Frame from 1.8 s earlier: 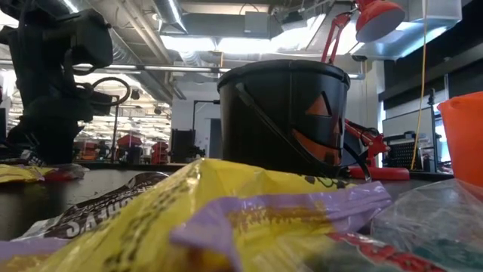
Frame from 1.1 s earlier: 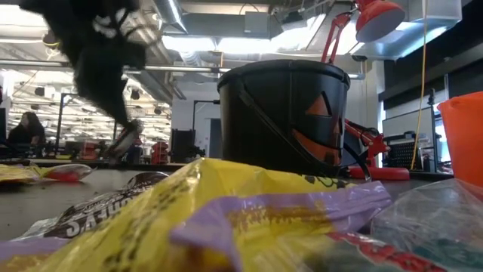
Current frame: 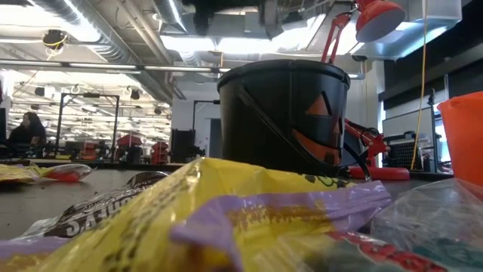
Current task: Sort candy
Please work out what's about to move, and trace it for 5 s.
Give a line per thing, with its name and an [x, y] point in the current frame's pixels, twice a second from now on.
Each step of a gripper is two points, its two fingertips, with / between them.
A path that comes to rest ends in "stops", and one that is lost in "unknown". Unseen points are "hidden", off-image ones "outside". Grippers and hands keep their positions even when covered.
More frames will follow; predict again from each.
red candy in clear wrapper: [67, 173] [67, 173] [67, 173] [67, 173] [69, 173] [75, 173] [80, 173] stops
left gripper: [265, 8]/[261, 3] [268, 21]/[265, 34] [187, 39]/[187, 35] [92, 89]/[100, 80] [16, 158]/[36, 155] [16, 172]/[32, 169] [26, 170]/[35, 168] [16, 170]/[26, 168] [6, 171]/[16, 168] [3, 171]/[12, 168] [16, 166]/[24, 164]

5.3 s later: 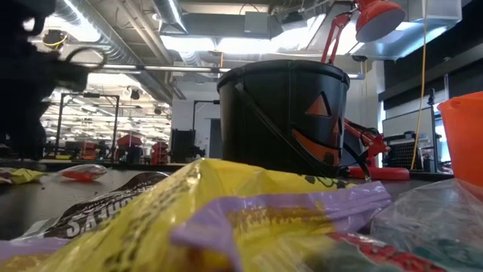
dark wrapped candy: [11, 165] [11, 165] [11, 165] hidden hidden [66, 143] [142, 63] [193, 48] [244, 33] hidden hidden
left gripper: [32, 159]/[39, 157] [83, 114]/[88, 111] [9, 169]/[22, 166] [7, 172]/[22, 169] [25, 171]/[33, 169] [58, 147]/[65, 144] [144, 65]/[148, 61] [198, 49]/[199, 44] [252, 33]/[250, 27] [264, 28]/[259, 40] [188, 40]/[187, 42]

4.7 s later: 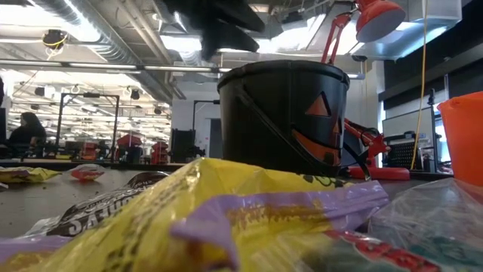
red candy in clear wrapper: [86, 173] [86, 173] [86, 173] [89, 174] [92, 175] [92, 175] [93, 174] [94, 172] [109, 149] [164, 82] hidden
left gripper: [264, 28]/[258, 48] [137, 48]/[140, 38] [97, 132]/[105, 128] [90, 165]/[97, 162] [120, 140]/[125, 137] [110, 139]/[116, 136] [96, 159]/[108, 154] [91, 177]/[105, 169] [115, 155]/[119, 151] [165, 85]/[171, 80] outside

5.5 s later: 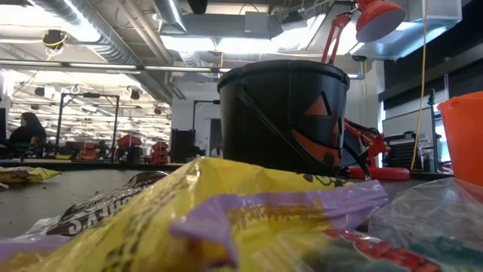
red candy in clear wrapper: hidden hidden hidden hidden [225, 2] [227, 2] [229, 3] hidden [409, 23] [477, 35] hidden

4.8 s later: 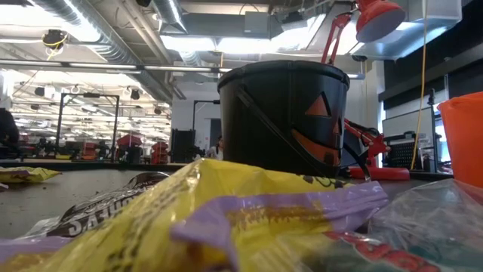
small yellow candy packet: [27, 175] [27, 175] [27, 175] [27, 175] [27, 175] [27, 175] [27, 175] [27, 175] [28, 175] [29, 175] [34, 166]
left gripper: outside outside outside outside outside outside outside outside [34, 140]/[44, 136] [20, 171]/[36, 164] [35, 167]/[44, 162]

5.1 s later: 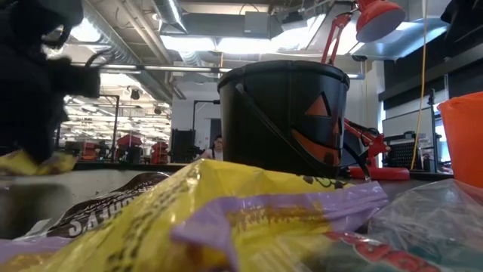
small yellow candy packet: [35, 163] [150, 50] [226, 19] [257, 35] hidden hidden hidden hidden hidden hidden hidden
left gripper: [39, 164]/[47, 159] [151, 48]/[155, 44] [228, 22]/[228, 18] [268, 58]/[265, 55] [277, 92]/[269, 92] [280, 89]/[264, 95] outside outside outside outside outside
right gripper: [441, 18]/[445, 41] [441, 18]/[445, 41] [438, 15]/[437, 36] [435, 13]/[429, 34] [434, 11]/[425, 34] [433, 11]/[422, 33] outside outside outside [284, 23]/[293, 30] [274, 108]/[264, 106]

